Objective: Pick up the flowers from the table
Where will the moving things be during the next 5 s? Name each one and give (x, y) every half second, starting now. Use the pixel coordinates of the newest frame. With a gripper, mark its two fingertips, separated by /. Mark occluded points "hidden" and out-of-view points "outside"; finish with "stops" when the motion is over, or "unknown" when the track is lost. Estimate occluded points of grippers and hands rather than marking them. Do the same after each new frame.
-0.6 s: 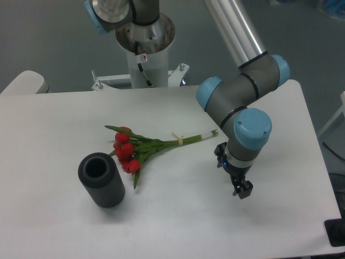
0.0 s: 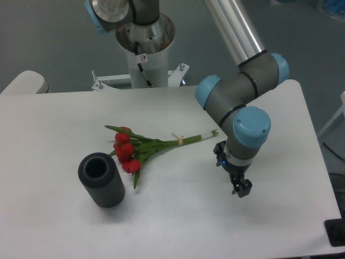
bouquet of red tulips: (151, 147) (151, 147) (151, 147) (151, 147) (151, 147) (151, 147) (164, 149) (190, 155) (212, 171) (227, 188) (230, 189)
gripper: (235, 192)/(220, 166) (227, 182)/(213, 156) (205, 164)/(192, 139) (177, 158)/(165, 135) (161, 154)/(150, 131) (155, 151)/(151, 142) (167, 151)/(165, 148) (197, 156)/(195, 153) (223, 178)/(221, 176) (235, 191)/(233, 189) (236, 191)/(234, 188)

